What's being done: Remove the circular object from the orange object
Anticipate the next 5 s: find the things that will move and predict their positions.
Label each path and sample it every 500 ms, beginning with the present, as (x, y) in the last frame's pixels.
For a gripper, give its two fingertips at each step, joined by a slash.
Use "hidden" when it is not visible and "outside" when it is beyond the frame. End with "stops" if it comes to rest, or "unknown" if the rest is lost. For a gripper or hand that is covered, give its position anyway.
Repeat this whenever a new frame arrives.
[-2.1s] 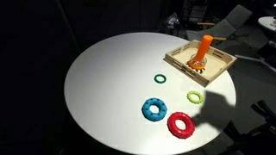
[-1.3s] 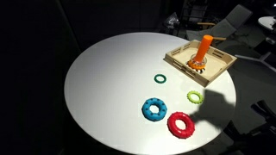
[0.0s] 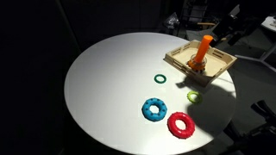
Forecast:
clear plastic ring with beads: (198, 60) (198, 60) (198, 60) (198, 60) (198, 60) (198, 60) (198, 60) (198, 60) (198, 60) (198, 58) (197, 54)
gripper: (229, 45)/(212, 47) (227, 43)/(209, 45) (225, 44)/(207, 46) (221, 50)/(204, 51) (220, 53)/(204, 54) (214, 57)/(198, 58) (211, 59)/(195, 61) (208, 61)/(193, 62) (206, 62)/(191, 63) (205, 61)/(191, 62) (204, 57)/(190, 57)

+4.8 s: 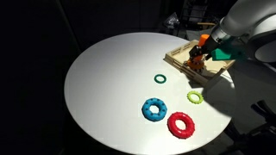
clear plastic ring with beads: (198, 57) (197, 50) (197, 42) (197, 36) (199, 40) (202, 46) (206, 55) (205, 66) (203, 75) (201, 81) (200, 86)
orange stacking peg with ringed base: (199, 54) (196, 53) (193, 52) stops
gripper: (205, 59)/(191, 60) (203, 53)/(189, 53) (204, 47)/(189, 46) (205, 40)/(189, 38) (203, 39)/(187, 36) (204, 49)/(187, 45) (212, 58)/(196, 56) (213, 68)/(197, 68) (211, 77)/(195, 78) (210, 83)/(195, 84) (209, 85)/(195, 87)

